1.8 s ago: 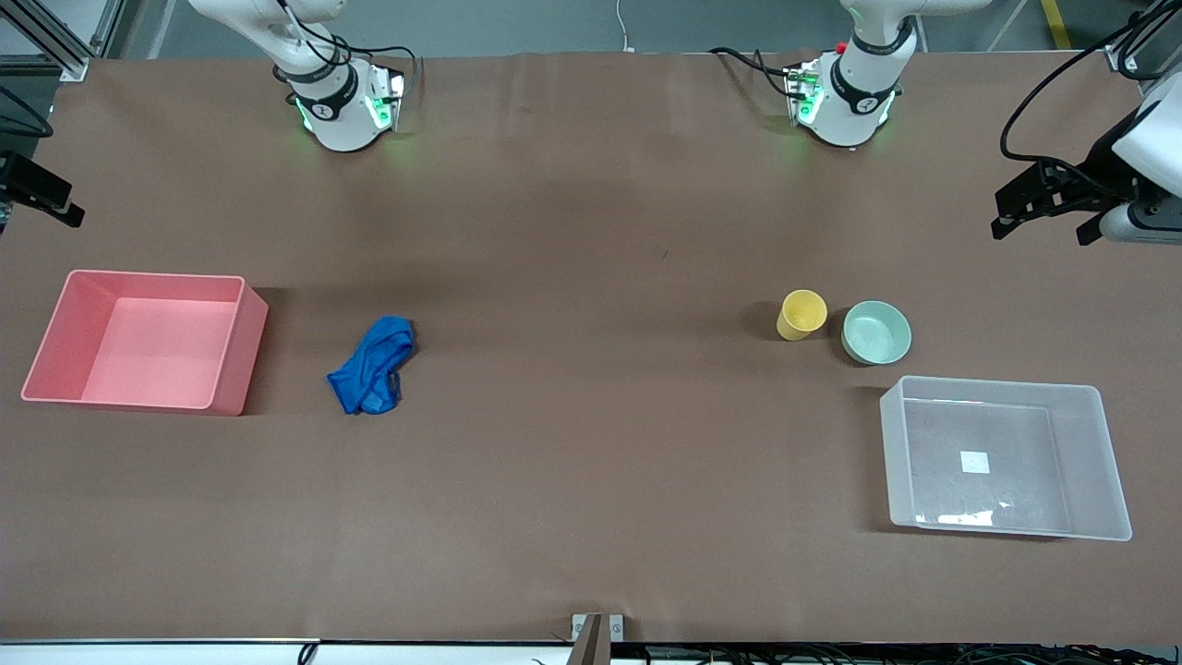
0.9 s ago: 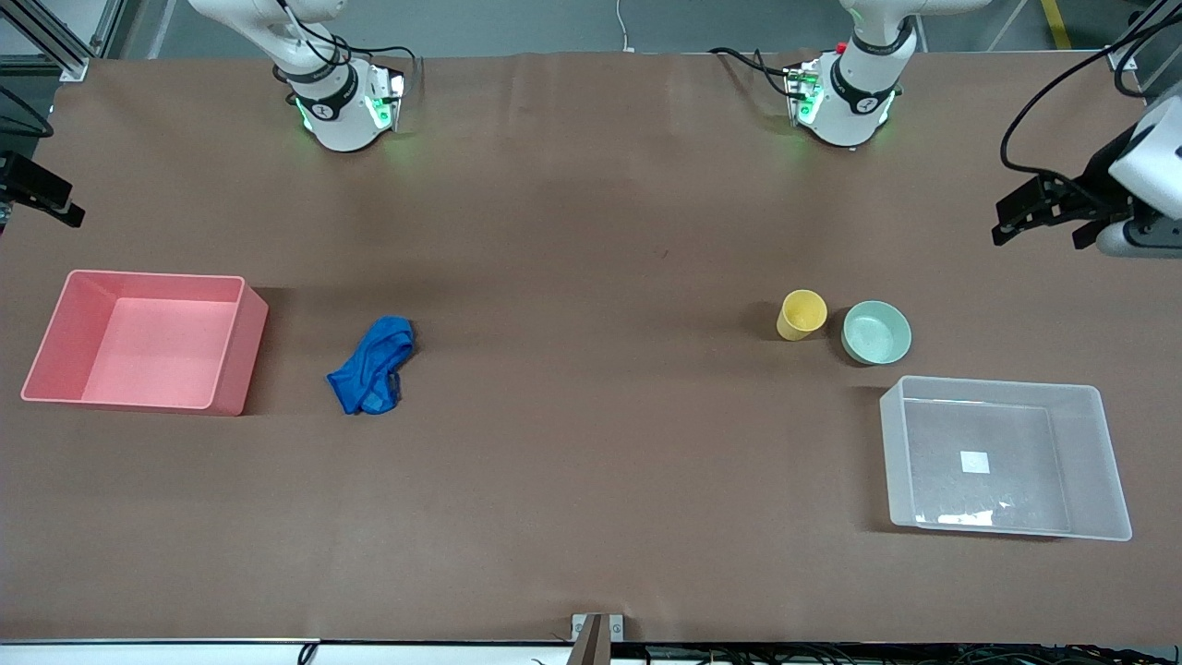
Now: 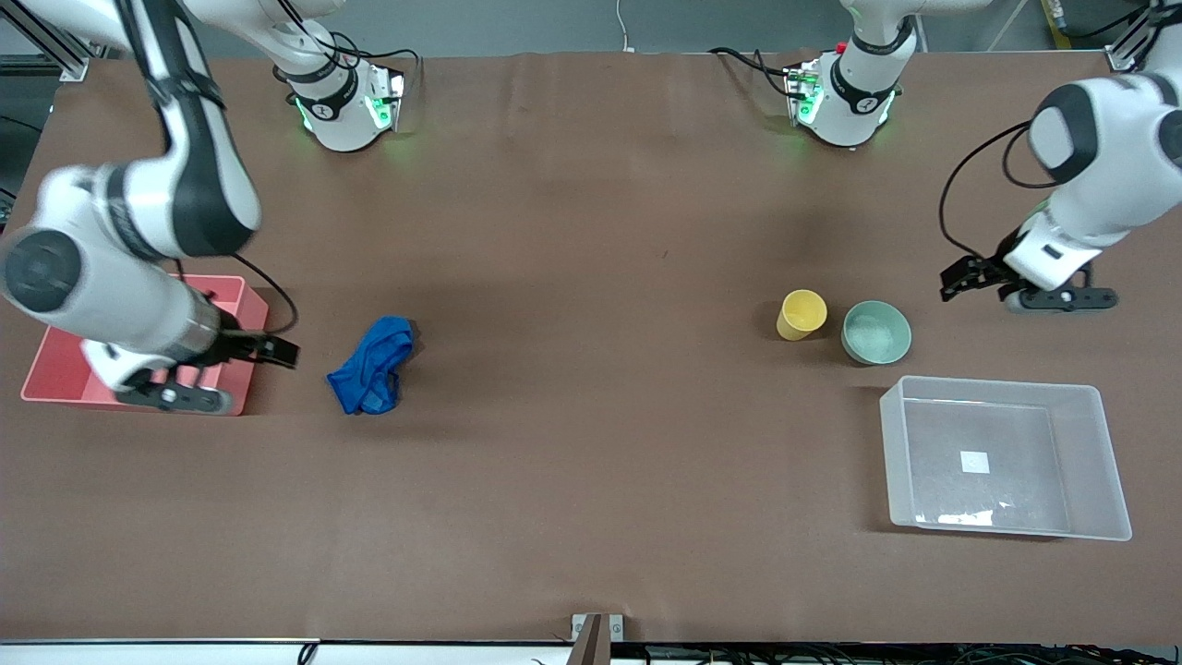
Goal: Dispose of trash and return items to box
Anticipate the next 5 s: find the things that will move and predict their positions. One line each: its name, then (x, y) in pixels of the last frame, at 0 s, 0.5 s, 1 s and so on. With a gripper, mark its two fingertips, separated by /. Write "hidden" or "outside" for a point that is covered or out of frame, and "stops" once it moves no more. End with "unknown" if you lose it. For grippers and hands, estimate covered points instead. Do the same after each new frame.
blue cloth: (373, 366) (373, 366) (353, 362) (332, 357) (287, 350) (200, 336) (154, 330) (177, 339) stops
mint green bowl: (875, 332) (875, 332) (874, 336) (873, 340) (891, 353) (942, 382) (978, 418) (976, 453) (960, 462) stops
robot's left gripper: (944, 297)/(997, 297) (909, 326)/(957, 326) (885, 334)/(930, 336) (888, 338)/(903, 339) (909, 336)/(911, 336) (982, 340)/(985, 340) (1007, 428)/(1009, 429) (1005, 460)/(1007, 460) (982, 460)/(1001, 460) (1009, 436)/(1063, 441) (928, 339)/(983, 342)
robot's right gripper: (234, 357)/(293, 363) (309, 371)/(359, 373) (351, 373)/(383, 374) (359, 373)/(365, 374) (222, 355)/(230, 356) (81, 331)/(90, 330) (138, 342)/(145, 341) (136, 348)/(168, 346) (69, 324)/(126, 328) (17, 237)/(90, 244) outside/(81, 225)

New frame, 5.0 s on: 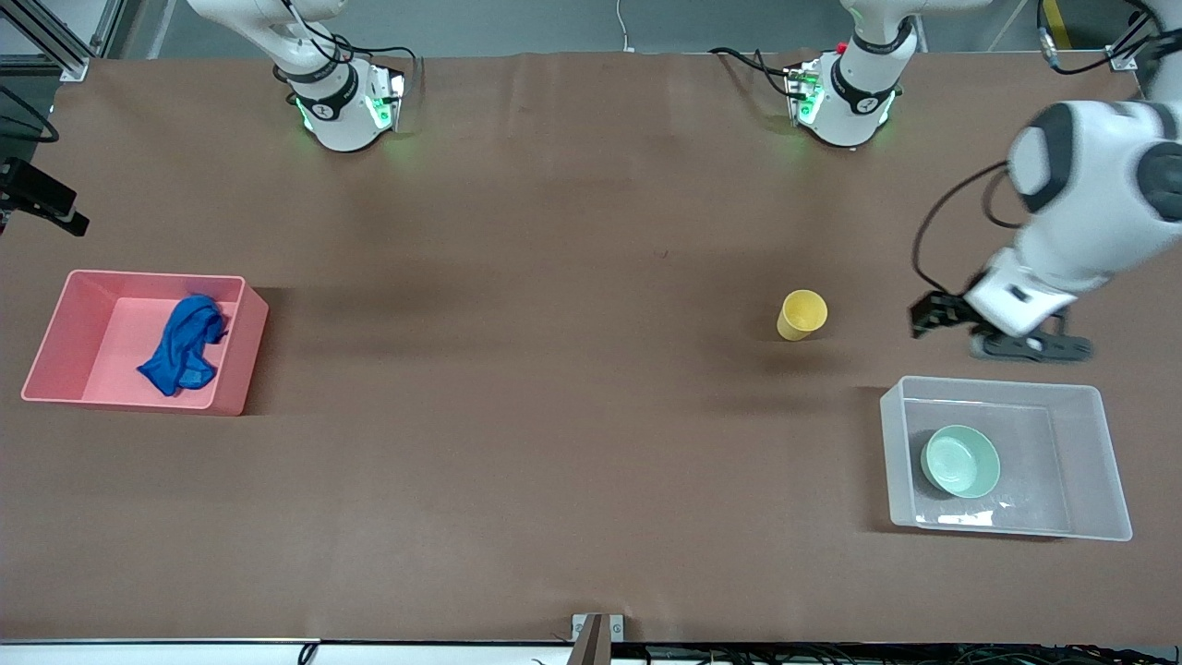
yellow cup: (802, 314) (802, 314) (802, 314) (802, 316) (842, 336) (952, 388) (997, 442) (983, 454) stops
robot's left gripper: (918, 334)/(971, 337) (818, 312)/(863, 315) (799, 314)/(831, 318) (812, 318)/(814, 318) (861, 337)/(863, 337) (976, 398)/(977, 398) (1021, 445)/(1023, 445) (1003, 459)/(1005, 459) (991, 460)/(1028, 464) (1055, 386)/(1127, 396) (1043, 255)/(1128, 262)

